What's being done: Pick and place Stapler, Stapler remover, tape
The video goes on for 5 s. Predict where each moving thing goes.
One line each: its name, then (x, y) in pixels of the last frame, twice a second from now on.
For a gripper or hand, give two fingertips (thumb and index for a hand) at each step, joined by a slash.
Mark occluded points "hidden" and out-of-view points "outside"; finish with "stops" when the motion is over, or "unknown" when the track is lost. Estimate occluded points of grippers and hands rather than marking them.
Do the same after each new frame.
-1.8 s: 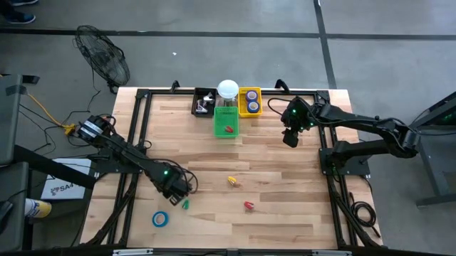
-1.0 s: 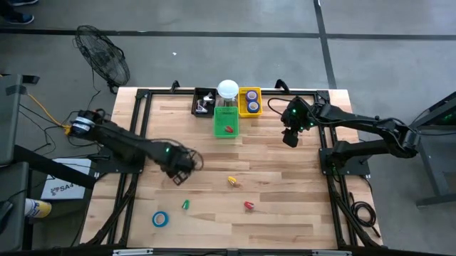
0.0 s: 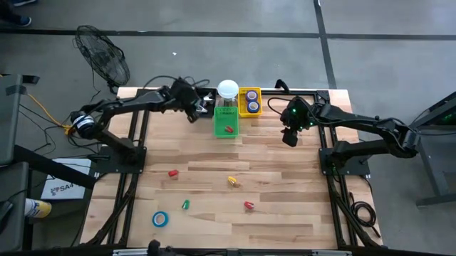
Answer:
human hand: outside outside outside outside (185, 242)/(178, 235) (180, 245)/(178, 234) (173, 249)/(177, 233) (172, 249)/(177, 230) (170, 252)/(171, 232) outside outside
robot's left gripper: (195, 103)/(197, 106) (199, 91)/(200, 95) (201, 96)/(201, 100) (202, 98)/(202, 102) (207, 99)/(205, 102) (206, 96)/(203, 102) (206, 96)/(202, 101) (206, 93)/(201, 100) (206, 93)/(200, 101) (194, 98)/(190, 107) (183, 112)/(181, 122)

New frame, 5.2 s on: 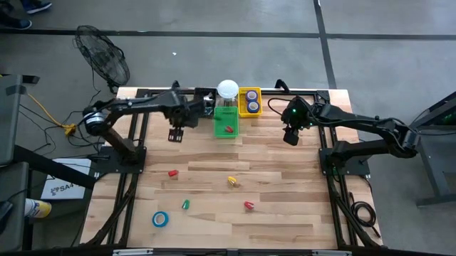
robot's left gripper: (179, 120)/(178, 131) (173, 139)/(172, 150) (172, 153)/(173, 164) (172, 166)/(174, 177) (168, 167)/(171, 177) (170, 166)/(173, 176) (171, 168)/(174, 178) (172, 172)/(174, 178) (175, 174)/(175, 177) (186, 167)/(187, 170) (206, 143)/(206, 147)

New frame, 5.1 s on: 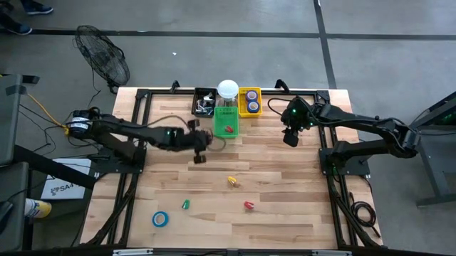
red staple remover: hidden hidden (220, 121) (221, 120) (223, 124) (223, 124) (223, 124) (223, 124) (223, 126) stops
robot's left gripper: (209, 137)/(210, 141) (217, 121)/(218, 125) (222, 118)/(223, 122) (222, 118)/(223, 122) (223, 117)/(224, 124) (221, 117)/(221, 124) (220, 127)/(220, 134) (218, 129)/(218, 136) (213, 140)/(213, 147) (209, 138)/(209, 146) (201, 146)/(202, 154)
robot's right gripper: (282, 132)/(284, 126) (282, 132)/(284, 126) (282, 132)/(284, 126) (282, 132)/(284, 126) (282, 132)/(284, 126) (280, 135)/(282, 129) (274, 143)/(276, 136) (265, 160)/(265, 153) (246, 176)/(246, 169) (243, 184)/(244, 177) (245, 185)/(246, 178)

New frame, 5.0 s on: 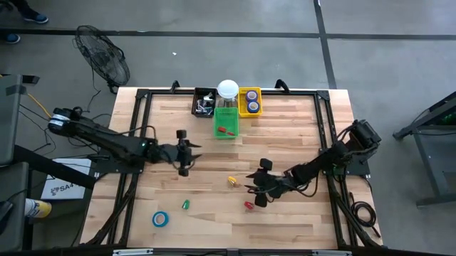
yellow staple remover: (232, 181) (232, 181) (232, 181) (232, 181) (232, 181) (232, 181) (213, 158) (179, 126) (167, 116) (167, 116) hidden
robot's left gripper: (201, 146)/(202, 154) (196, 149)/(196, 156) (192, 154)/(192, 162) (190, 158)/(189, 166) (190, 158)/(189, 166) (190, 158)/(189, 166) (190, 158)/(189, 166) (190, 152)/(190, 160) (182, 127)/(186, 134) (178, 114)/(182, 123) (169, 108)/(173, 119)
robot's right gripper: (245, 185)/(246, 178) (241, 187)/(243, 176) (232, 186)/(235, 175) (231, 185)/(235, 174) (232, 186)/(236, 175) (234, 183)/(235, 179) (235, 169)/(235, 167) (234, 142)/(234, 142) (250, 133)/(251, 132) (268, 128)/(269, 125) (272, 132)/(273, 129)

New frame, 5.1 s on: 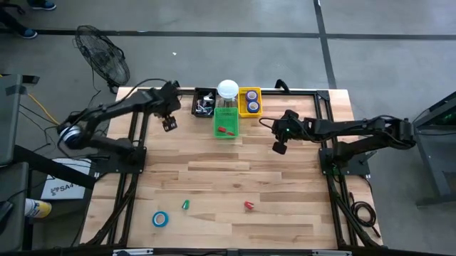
yellow staple remover: hidden (167, 116) (167, 116) (167, 116) hidden hidden hidden hidden hidden hidden (210, 116)
robot's left gripper: (167, 108)/(172, 118) (161, 112)/(165, 121) (159, 111)/(163, 120) (159, 113)/(164, 122) (159, 114)/(164, 123) (159, 116)/(163, 122) (160, 118)/(161, 120) (161, 118)/(162, 121) (168, 115)/(169, 118) (184, 113)/(184, 116) (206, 115)/(206, 118)
robot's right gripper: (272, 133)/(273, 130) (272, 133)/(273, 130) (272, 132)/(273, 130) (271, 132)/(272, 130) (271, 134)/(271, 131) (270, 134)/(271, 132) (270, 136)/(270, 134) (269, 138)/(269, 135) (264, 139)/(264, 136) stops

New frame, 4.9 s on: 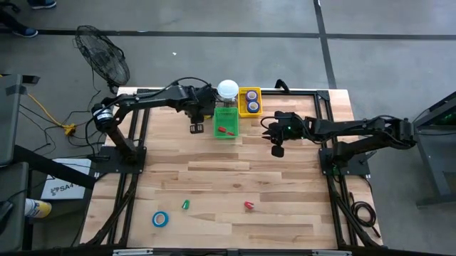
yellow staple remover: (207, 116) (222, 114) (224, 121) (227, 126) stops
robot's left gripper: (200, 114)/(200, 118) (217, 116)/(218, 119) (220, 121)/(220, 125) (219, 116)/(218, 125) (207, 121)/(206, 130) (194, 128)/(194, 137) (185, 132)/(185, 141) (183, 136)/(182, 146) stops
robot's right gripper: (262, 137)/(262, 135) (262, 137)/(262, 135) (263, 138)/(263, 135) (263, 138)/(264, 136) (271, 144)/(272, 141) (271, 161)/(271, 154) (265, 182)/(265, 173) (255, 208)/(256, 198) (249, 215)/(251, 205) (245, 212)/(249, 204) (247, 208)/(249, 204)

